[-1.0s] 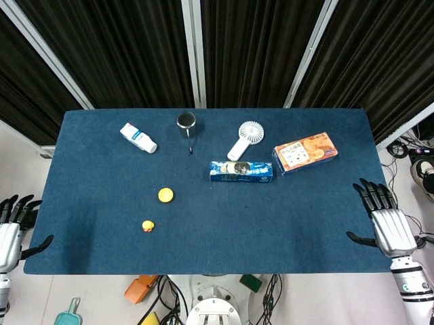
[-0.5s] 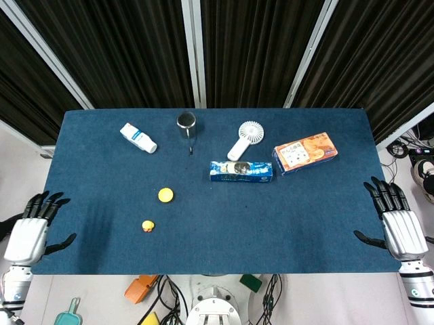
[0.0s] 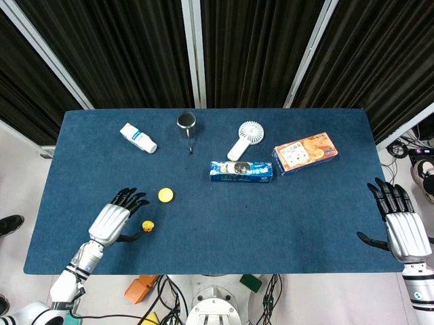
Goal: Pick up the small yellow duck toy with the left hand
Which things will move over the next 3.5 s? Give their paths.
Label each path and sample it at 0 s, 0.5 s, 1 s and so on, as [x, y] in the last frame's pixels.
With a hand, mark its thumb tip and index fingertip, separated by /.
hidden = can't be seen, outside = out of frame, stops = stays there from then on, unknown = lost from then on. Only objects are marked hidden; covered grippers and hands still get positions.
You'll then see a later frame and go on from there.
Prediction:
small yellow duck toy: [148, 226] [148, 226] [147, 225] [149, 218] [165, 198] [166, 195] stops
left robot hand: [142, 233]/[149, 202] [145, 233]/[151, 215] [148, 231]/[152, 217] [151, 224]/[153, 212] [168, 205]/[171, 193] [169, 201]/[172, 189] [167, 200]/[172, 185] [141, 193]/[143, 172]

